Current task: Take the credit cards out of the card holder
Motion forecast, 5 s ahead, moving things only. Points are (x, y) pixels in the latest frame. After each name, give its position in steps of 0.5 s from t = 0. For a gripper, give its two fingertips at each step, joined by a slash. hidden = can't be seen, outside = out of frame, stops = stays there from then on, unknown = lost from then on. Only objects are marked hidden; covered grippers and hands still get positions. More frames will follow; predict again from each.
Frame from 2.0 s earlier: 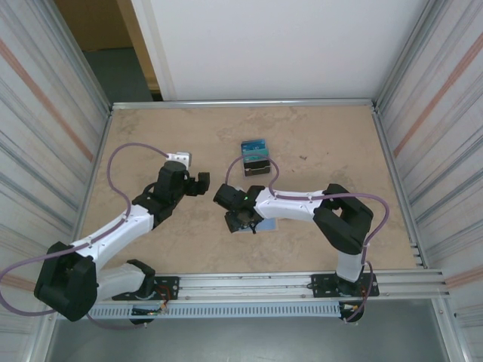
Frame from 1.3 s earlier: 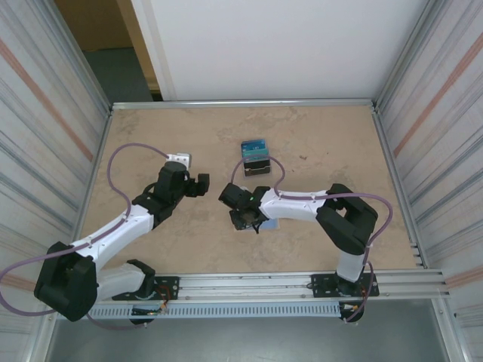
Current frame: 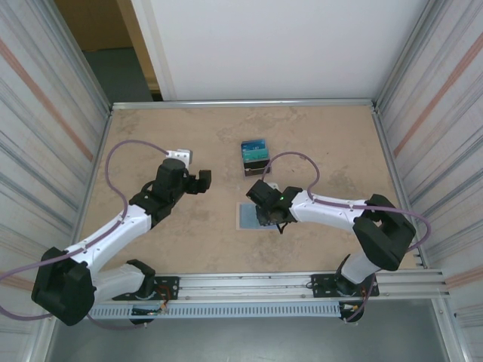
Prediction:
robot's left gripper: (178, 169)/(205, 171) (177, 169)/(205, 171) (175, 169)/(203, 171) (174, 170)/(202, 172) (175, 170)/(202, 172) (181, 168)/(208, 172) (185, 165)/(213, 171) (194, 171)/(220, 179) (208, 193)/(232, 205) (214, 199)/(236, 213) (217, 197)/(239, 211)
robot's right gripper: (265, 215)/(273, 214) (280, 211)/(288, 211) (243, 213)/(251, 212) (240, 218)/(248, 216) (242, 218)/(245, 217) (248, 214)/(250, 213) (267, 212)/(273, 212) (285, 212)/(295, 213) (267, 205)/(274, 206) (261, 211)/(265, 212) (259, 212)/(262, 212)

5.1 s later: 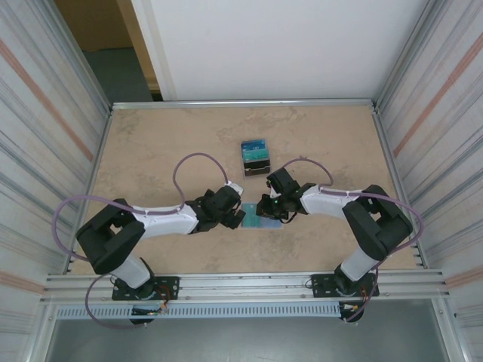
robot's left gripper: (217, 197)/(239, 211) (216, 198)/(237, 212) (216, 197)/(237, 212) (216, 196)/(237, 212) (215, 196)/(236, 212) (215, 196)/(236, 211) (215, 196)/(236, 211) (216, 195)/(236, 211) (216, 195)/(236, 211) (216, 195)/(236, 211) (222, 188)/(242, 204)

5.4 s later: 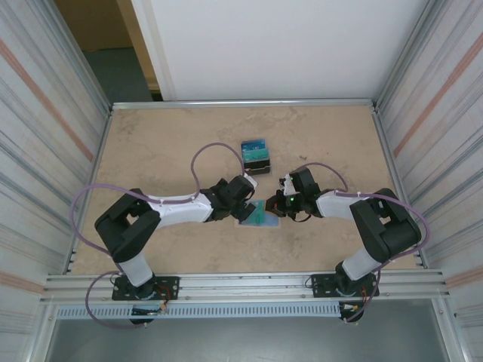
teal credit card: (256, 212) (257, 211) (256, 211) (258, 211) (265, 209) (268, 198) (257, 188) (248, 191) (247, 193) (241, 182) (241, 170)
robot's left gripper: (228, 187)/(248, 205) (229, 189)/(248, 207) (229, 190)/(248, 207) (229, 190)/(248, 207) (226, 190)/(246, 206) (220, 175)/(244, 189) (209, 165)/(233, 175) (230, 170)/(241, 187) (244, 192)/(244, 193) (236, 183)/(236, 184) (235, 171)/(236, 172)
robot's right gripper: (265, 208)/(265, 208) (267, 205)/(267, 205) (263, 203)/(266, 205) (259, 208)/(261, 209) (264, 207)/(264, 207) (269, 196)/(269, 196) (259, 186)/(259, 186) (247, 187)/(247, 187) (248, 192)/(248, 192) (257, 187)/(264, 179) (256, 182)/(266, 174)

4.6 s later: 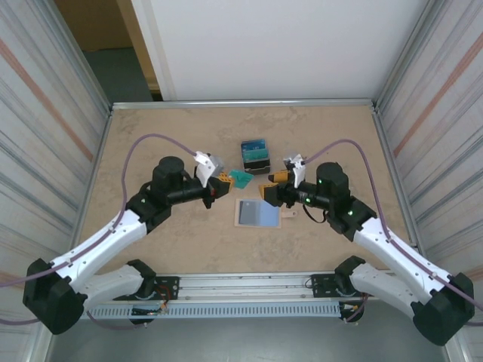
teal credit card: (239, 179) (241, 168) (244, 170) (246, 176) (251, 188) (254, 186) (255, 173) (256, 159) (256, 154) stops
robot's left gripper: (234, 180)/(234, 181) (236, 171)/(236, 171) (238, 173)/(238, 173) (229, 170)/(235, 178) (241, 170)/(244, 183) (249, 190)/(249, 192) (244, 171)/(245, 171) (253, 149)/(253, 149) (258, 148)/(258, 148) stops
robot's right gripper: (260, 185)/(270, 176) (253, 182)/(262, 175) (249, 171)/(250, 169) (251, 176)/(251, 176) (256, 191)/(256, 191) (257, 193)/(257, 193) (258, 192)/(271, 175) (274, 180)/(296, 165) (282, 177)/(306, 164) stops

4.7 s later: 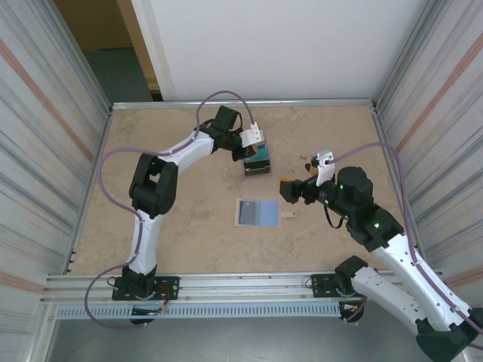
robot's left gripper: (256, 148)/(257, 151) (252, 145)/(254, 152) (213, 136)/(233, 157) (183, 157)/(210, 168) (179, 160)/(205, 169) (178, 161)/(205, 169) (177, 160)/(204, 168) (178, 159)/(205, 167) (192, 163)/(217, 174) (204, 172)/(228, 188) (210, 178)/(233, 195)
robot's right gripper: (282, 176)/(306, 165) (281, 174)/(305, 166) (268, 183)/(290, 180) (240, 208)/(253, 205) (240, 217)/(252, 213) (243, 216)/(251, 214) (250, 212)/(254, 211) (262, 211)/(269, 210) (271, 212)/(279, 212) (275, 210)/(281, 210) (276, 204)/(284, 205)

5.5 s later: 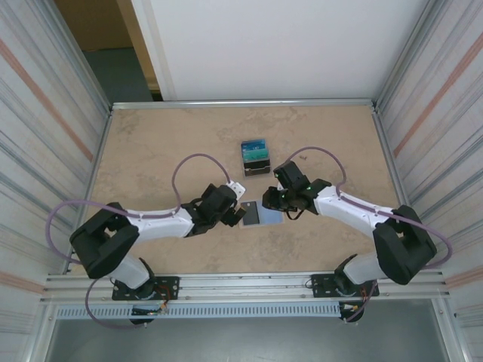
robot's right gripper: (265, 201)/(271, 202) (259, 207)/(262, 207) (258, 209)/(261, 210) (258, 211)/(261, 212) (257, 211)/(260, 212) (256, 211)/(257, 212) (256, 210)/(256, 210) (258, 210)/(258, 210) (261, 210)/(261, 210) (266, 209)/(266, 209) (268, 211)/(268, 211)

